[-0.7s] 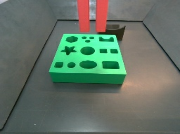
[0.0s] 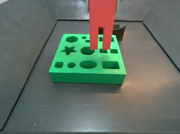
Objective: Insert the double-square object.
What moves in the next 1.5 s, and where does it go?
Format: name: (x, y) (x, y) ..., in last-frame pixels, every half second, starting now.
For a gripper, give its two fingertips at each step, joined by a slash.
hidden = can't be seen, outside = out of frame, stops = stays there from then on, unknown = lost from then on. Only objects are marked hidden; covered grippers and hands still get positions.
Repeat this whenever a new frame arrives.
red double-square peg: (102, 23) (104, 28) (110, 31) (111, 38)
robot gripper: (88, 12)/(117, 12) (91, 21)/(117, 21) (98, 25)/(122, 24) (100, 32)/(123, 32)

